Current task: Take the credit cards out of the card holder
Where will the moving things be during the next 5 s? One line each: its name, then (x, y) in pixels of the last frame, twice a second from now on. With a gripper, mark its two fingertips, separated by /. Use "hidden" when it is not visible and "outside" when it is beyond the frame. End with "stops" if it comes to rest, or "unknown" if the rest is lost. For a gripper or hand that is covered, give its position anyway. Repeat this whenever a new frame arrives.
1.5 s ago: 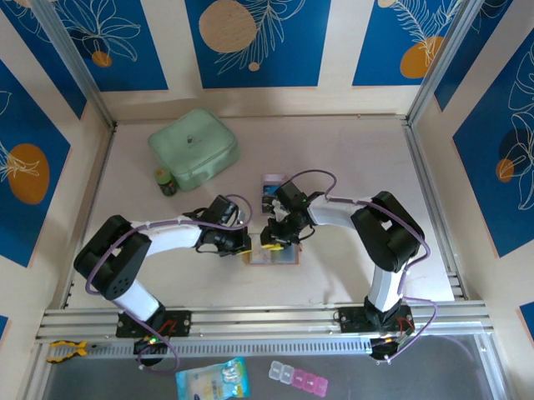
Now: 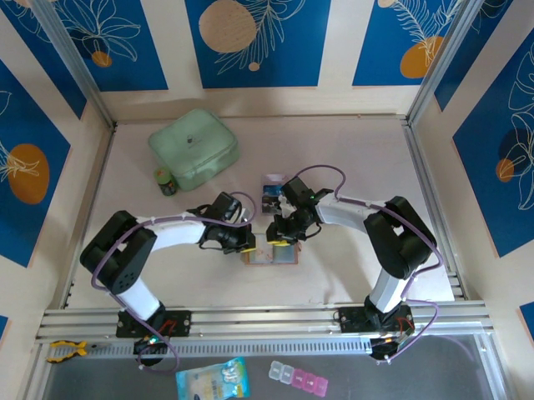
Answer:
pale pink credit card: (263, 249) (264, 249) (264, 249) (265, 249) (274, 249) (282, 244) (284, 220) (284, 199) (279, 184) (275, 176) (274, 180)
robot's left gripper: (256, 245)/(257, 245) (256, 246)/(256, 246) (256, 247)/(256, 246) (256, 247)/(256, 246) (256, 247)/(256, 247) (255, 247)/(255, 247) (253, 246)/(253, 246) (248, 238)/(249, 237) (238, 235)/(238, 234) stops
robot's right gripper: (275, 235)/(282, 236) (275, 239)/(281, 240) (273, 239)/(278, 240) (275, 239)/(276, 239) (283, 238)/(285, 238) (290, 234)/(291, 234) (301, 211)/(302, 211) (297, 187)/(297, 187) (291, 164)/(291, 163) (293, 167)/(294, 164) (297, 170)/(299, 166)

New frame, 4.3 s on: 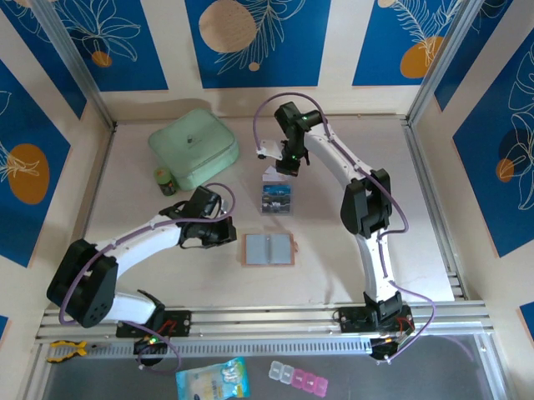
robot's left gripper: (235, 235)/(236, 235) (234, 236)/(235, 236) (237, 237)/(238, 236) (242, 242)/(243, 242) (246, 250)/(246, 250) (245, 251)/(246, 251) (241, 250)/(243, 249) (196, 224)/(222, 216) (149, 213)/(180, 208) (148, 205)/(177, 203) (155, 197)/(183, 196)
robot's right gripper: (292, 164)/(292, 164) (296, 171)/(297, 167) (294, 175)/(298, 171) (272, 211)/(275, 211) (258, 234)/(262, 234) (257, 243)/(263, 244) (264, 235)/(270, 236) (292, 210)/(319, 216) (338, 192)/(366, 197) (350, 184)/(379, 188) (348, 182)/(376, 185)

